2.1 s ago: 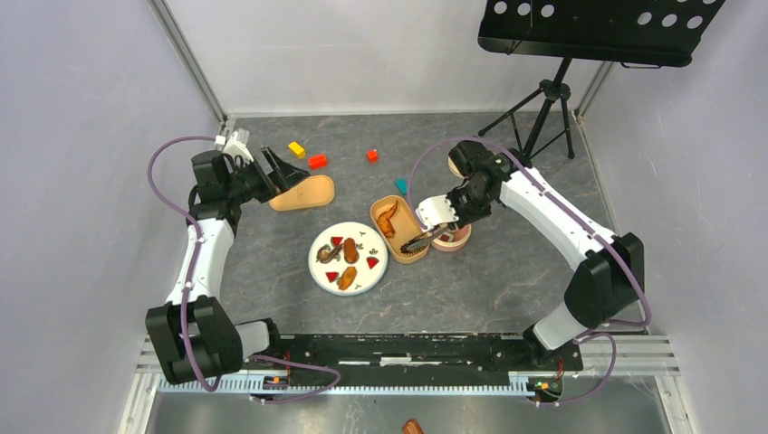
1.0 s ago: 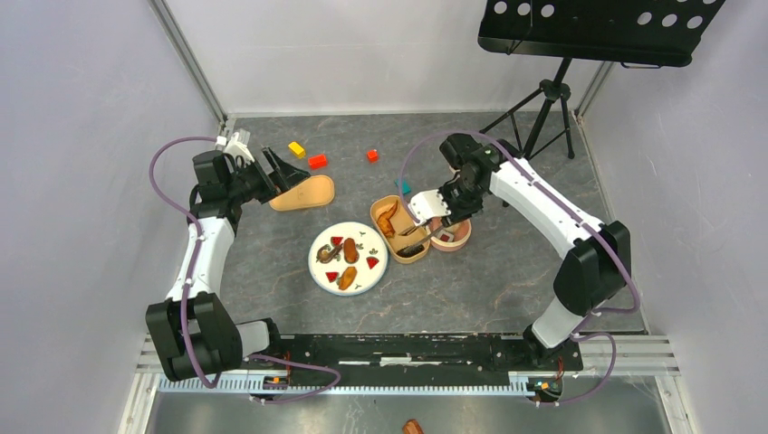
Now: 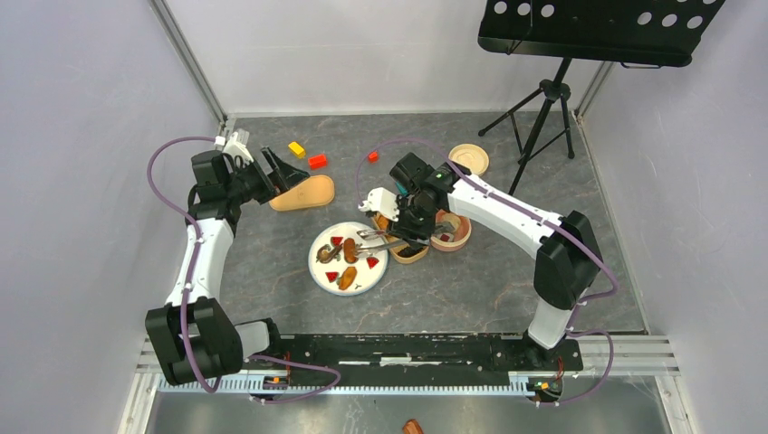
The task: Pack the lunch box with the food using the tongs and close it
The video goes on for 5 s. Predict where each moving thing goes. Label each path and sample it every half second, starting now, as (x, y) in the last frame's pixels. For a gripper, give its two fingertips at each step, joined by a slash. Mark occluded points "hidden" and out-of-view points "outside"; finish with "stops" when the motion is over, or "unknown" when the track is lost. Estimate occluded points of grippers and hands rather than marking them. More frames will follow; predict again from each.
metal tongs: (402, 239) (398, 240) (397, 243) (398, 231) (387, 229) (378, 231) (374, 234) (377, 236) (388, 222) (420, 202) (433, 215)
reddish-brown sausage: (350, 251) (348, 253) (343, 253) (342, 253) (342, 253) (342, 253) (344, 254) (349, 255) (358, 237) (390, 211) (404, 228)
robot's right gripper: (413, 246)/(415, 232) (406, 251)/(408, 238) (405, 253)/(406, 239) (410, 240)/(409, 225) (400, 229)/(394, 214) (391, 231)/(385, 218) (395, 232)/(390, 222) (400, 230)/(396, 222) (403, 218)/(400, 211) (438, 201)/(437, 194) (454, 218)/(452, 212)

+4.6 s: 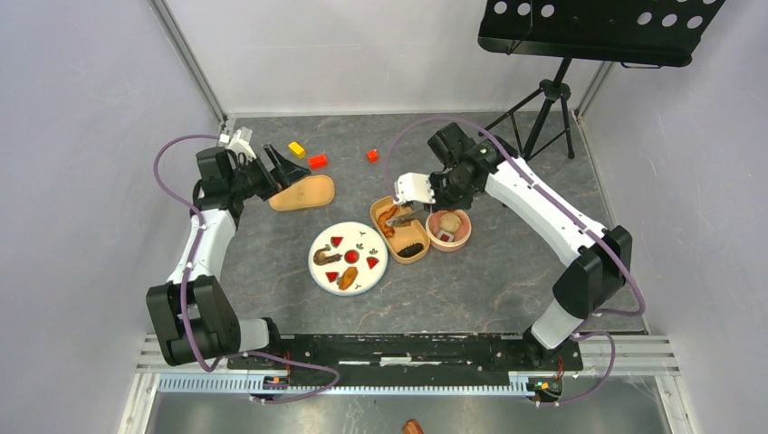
metal tongs: (428, 209) (434, 218) (434, 219) (399, 242) (379, 253) (375, 254) (373, 255) (375, 247) (379, 227) (415, 220) (438, 218)
reddish-brown sausage: (400, 221) (406, 231) (404, 241) stops
golden fried chicken piece: (347, 278) (347, 278) (347, 278) (347, 278) (347, 278) (347, 278) (347, 278) (348, 270) (346, 246) (378, 223) (400, 211)
robot's right gripper: (448, 209)/(447, 202) (452, 216)/(451, 210) (452, 218)/(448, 205) (413, 227)/(404, 214) (400, 242)/(388, 231) (393, 239)/(381, 228) (392, 238)/(384, 231) (392, 234)/(386, 228) (400, 225)/(397, 217) (434, 225)/(437, 217) (447, 229)/(451, 223)

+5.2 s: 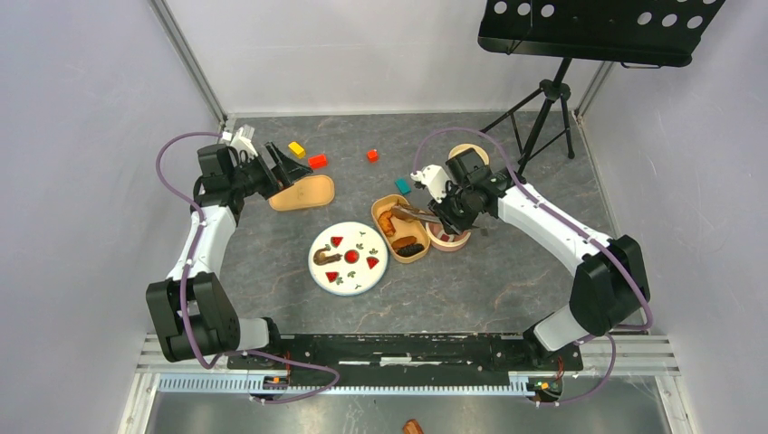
metal tongs: (439, 219) (432, 214) (388, 234) (372, 241) (372, 241) (404, 217) (438, 224) (449, 217) (465, 196) (485, 172) (474, 166)
brown curled shrimp: (326, 255) (326, 255) (326, 255) (326, 255) (326, 255) (353, 217) (390, 216) (400, 222) stops
robot's right gripper: (447, 230)/(451, 224) (440, 230)/(448, 217) (396, 237)/(393, 222) (393, 241)/(389, 228) (387, 240)/(386, 234) (413, 218)/(412, 214) (458, 235)/(459, 232) (455, 238)/(460, 225) (469, 181)/(477, 170) (489, 179)/(497, 171) (476, 179)/(483, 172)

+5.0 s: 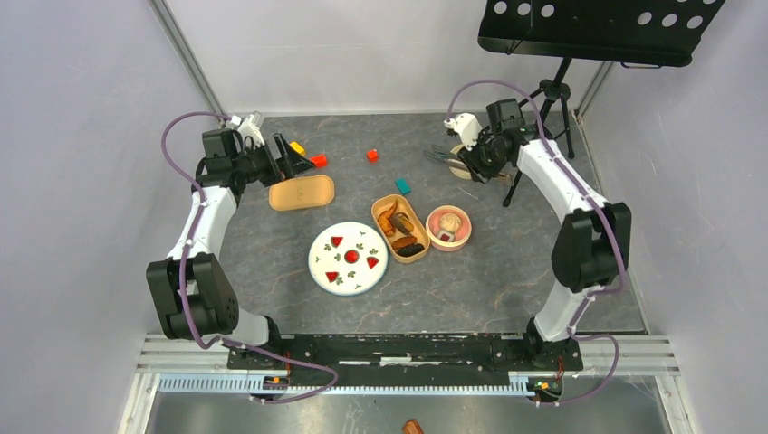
metal tongs: (473, 165) (394, 239) (366, 251) (360, 257) (354, 253) (320, 248) (295, 245) (302, 248) (324, 252) stops
white plate with watermelon pattern: (348, 258) (348, 258) (348, 258) (348, 258) (348, 258) (348, 258) (329, 254) (319, 255) stops
robot's left gripper: (295, 172)/(314, 165) (295, 172)/(314, 165) (294, 178)/(314, 171) (293, 181)/(313, 173) (284, 186)/(306, 178) (269, 188)/(290, 177) (257, 187)/(278, 175) (254, 180)/(276, 169) (254, 180)/(276, 170) (256, 180)/(277, 170) (273, 177)/(295, 173)
robot's right gripper: (473, 178)/(479, 170) (407, 246)/(407, 234) (386, 262)/(386, 247) (379, 271)/(381, 251) (363, 267)/(366, 250) (334, 262)/(336, 246) (304, 257)/(307, 242) (317, 266)/(320, 252) (333, 268)/(337, 249) (331, 270)/(336, 239) (376, 198)/(389, 167)

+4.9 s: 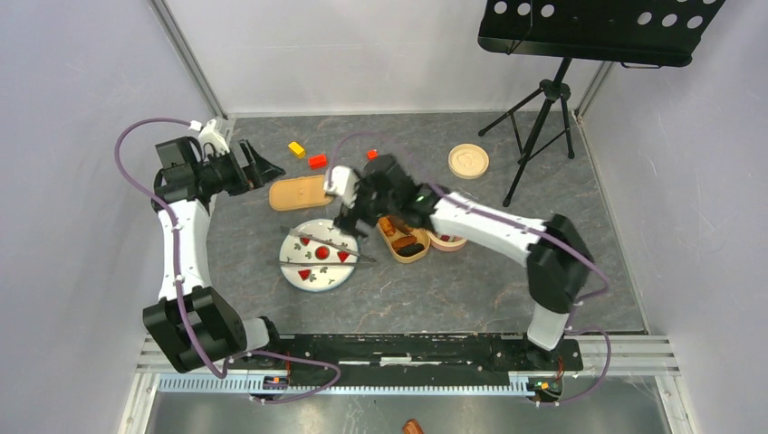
round cream lid: (468, 161) hidden (468, 162) (466, 164) (443, 156) (412, 178) (392, 194) (384, 169) (377, 141) (384, 140) (384, 141)
robot's left gripper: (262, 178)/(284, 171) (298, 163)/(320, 168) (308, 157)/(330, 164) (312, 155)/(332, 164) (329, 145)/(344, 172) (382, 166)/(376, 201) (389, 195)/(383, 209) (376, 168)/(378, 175) (361, 130)/(365, 132) (373, 135)/(375, 137) (374, 134)/(376, 137)
robot's right gripper: (343, 230)/(351, 197) (456, 180)/(469, 161) (458, 173)/(465, 161) (460, 175)/(460, 175) (437, 170)/(437, 170) (401, 200)/(401, 200) (395, 206)/(395, 206) (408, 163)/(411, 150) (408, 139)/(417, 124) (392, 149)/(400, 123) (389, 155)/(396, 130)

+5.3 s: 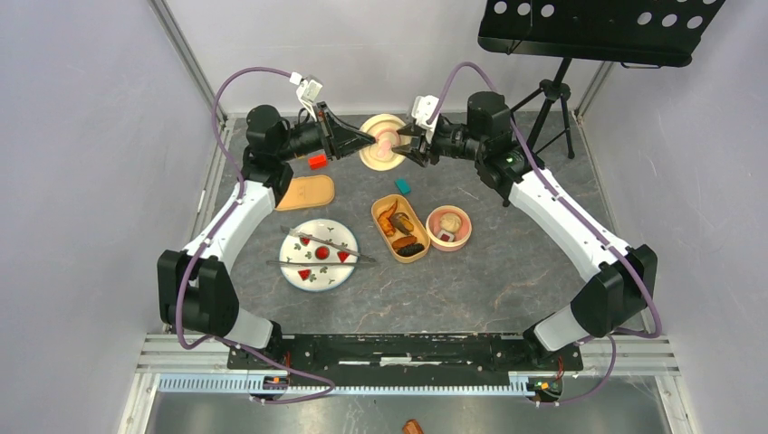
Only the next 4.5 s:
round cream lid: (384, 141) (385, 140) (387, 139) (391, 139) (413, 160) (451, 196) (449, 219) stops
robot's left gripper: (373, 135)/(375, 137) (372, 129)/(374, 130) (375, 132)/(377, 133) (380, 133)/(381, 133) (377, 134)/(381, 136) (348, 137)/(362, 138) (347, 144)/(362, 146) stops
robot's right gripper: (391, 149)/(396, 133) (386, 170)/(386, 155) (398, 157)/(404, 137) (394, 149)/(397, 138) (404, 145)/(404, 145) (456, 199)/(456, 199) (454, 214)/(454, 214) (451, 220)/(451, 220) (449, 219)/(453, 214) (447, 215)/(454, 204)

